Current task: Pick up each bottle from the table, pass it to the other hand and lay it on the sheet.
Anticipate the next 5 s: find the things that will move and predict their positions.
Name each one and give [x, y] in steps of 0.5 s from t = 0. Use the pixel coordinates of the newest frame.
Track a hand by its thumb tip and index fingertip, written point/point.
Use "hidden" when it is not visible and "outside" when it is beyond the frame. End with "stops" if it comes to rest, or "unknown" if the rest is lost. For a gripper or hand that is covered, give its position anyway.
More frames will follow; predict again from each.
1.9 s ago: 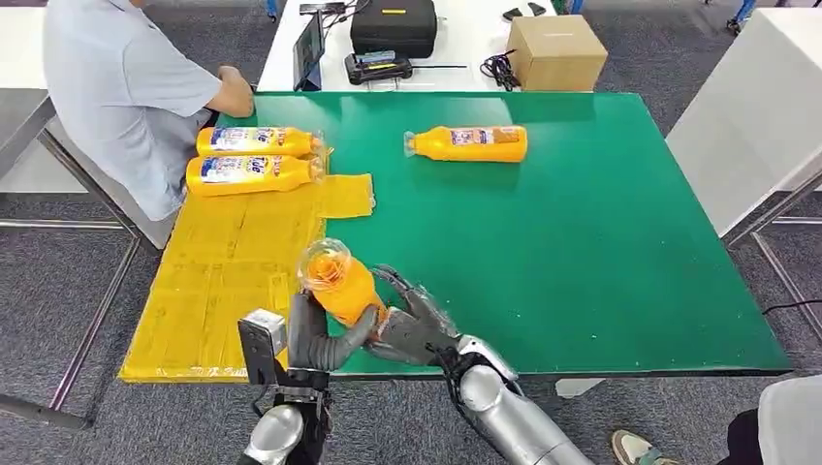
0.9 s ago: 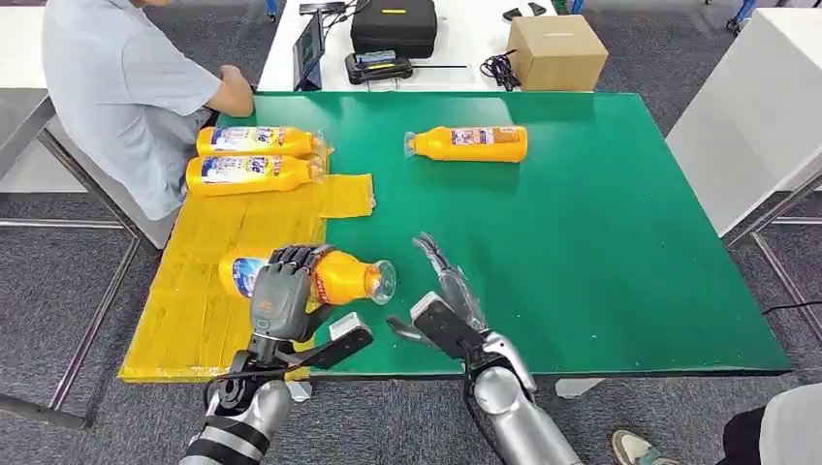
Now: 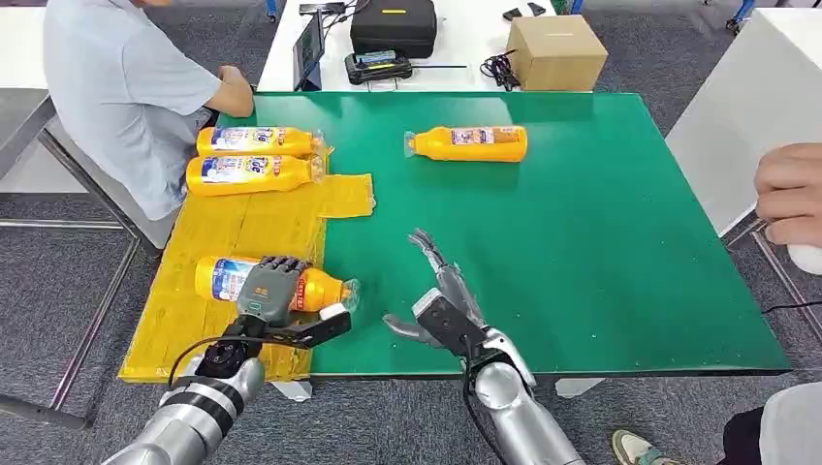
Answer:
orange detergent bottle: [275, 284] [280, 263] [280, 263] [279, 266] [279, 267] [279, 267] [279, 267] [279, 267] [271, 245] [255, 209] [253, 208]
orange detergent bottle: [467, 144] [467, 144] [467, 144] [467, 144] [467, 144] [474, 156] [475, 239] [471, 290] stops
left robot hand: [312, 306]/[307, 263] [316, 298]/[312, 243] [319, 295]/[313, 241] [326, 293]/[320, 239] [362, 291]/[349, 221] [387, 315]/[350, 230] [394, 342]/[344, 249] [392, 350]/[344, 258] [393, 352]/[346, 261] [398, 355]/[354, 260] [400, 355]/[356, 261]
right robot hand: [384, 317]/[410, 235] [387, 320]/[412, 238] [393, 316]/[417, 235] [396, 313]/[423, 232] [411, 313]/[445, 237] [434, 311]/[482, 236] [469, 321]/[509, 246] [485, 331]/[512, 263] [480, 331]/[501, 266] [469, 325]/[487, 260] [464, 319]/[483, 255]
human hand on the left: [220, 73]/[227, 67] [220, 73]/[227, 67] [220, 74]/[227, 68] [218, 74]/[226, 68] [279, 29]/[283, 20] [379, 101]/[391, 92] [418, 230]/[440, 228] [370, 271]/[395, 277] [316, 243]/[342, 248] [287, 157]/[307, 146] [221, 74]/[235, 67]
human hand on the right: [780, 191]/[759, 189] [750, 209]/[730, 209] outside outside outside outside outside outside outside outside outside

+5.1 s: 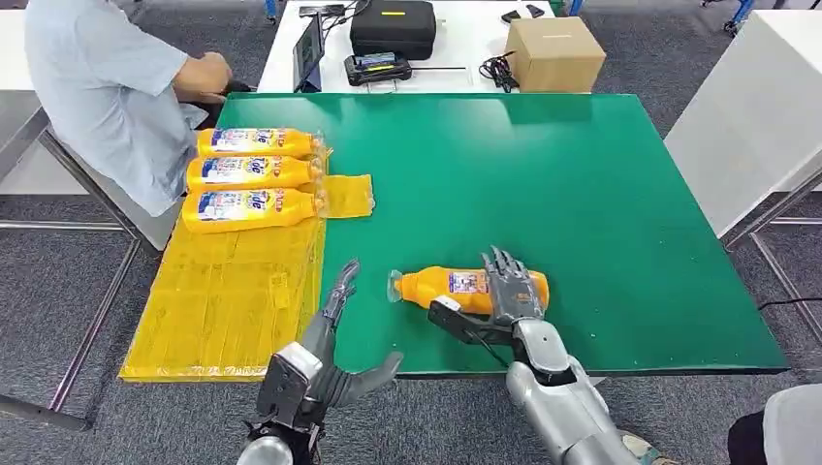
orange detergent bottle: [470, 292] [470, 293] [480, 288] [465, 280] [425, 271] [387, 266] [357, 267] [339, 267] [330, 264] [303, 262] [303, 264]
left robot hand: [401, 355]/[356, 261] [401, 358]/[356, 262] [401, 363]/[359, 266] [397, 354]/[355, 261] [377, 329]/[336, 257] [368, 312]/[327, 260] [382, 310]/[335, 267] [378, 301]/[326, 267] [365, 289]/[305, 263] [339, 275]/[276, 258] [334, 282]/[281, 258]
right robot hand: [464, 317]/[483, 253] [457, 320]/[471, 254] [466, 313]/[486, 263] [466, 306]/[480, 264] [439, 310]/[446, 257] [408, 316]/[410, 254] [387, 317]/[384, 256] [372, 311]/[365, 254] [363, 324]/[355, 251] [376, 329]/[377, 252] [383, 333]/[388, 259]
human hand on the left: [205, 60]/[218, 55] [234, 71]/[244, 64] [229, 72]/[239, 65] stops

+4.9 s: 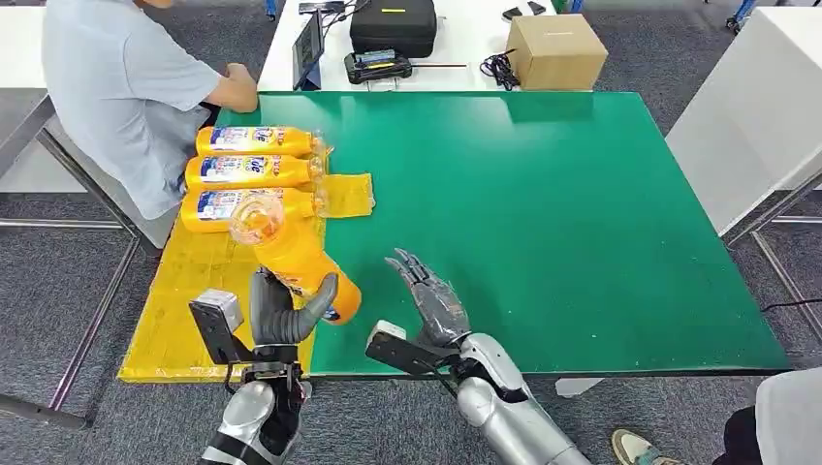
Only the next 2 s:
orange detergent bottle: [297, 259] [327, 283] [305, 288] [283, 293] [270, 297]
left robot hand: [333, 275]/[267, 259] [342, 312]/[337, 252] [326, 316]/[320, 258] [310, 319]/[303, 264] [301, 321]/[293, 267]
right robot hand: [383, 333]/[385, 259] [387, 334]/[397, 259] [393, 336]/[401, 264] [398, 339]/[406, 268] [402, 340]/[408, 271]

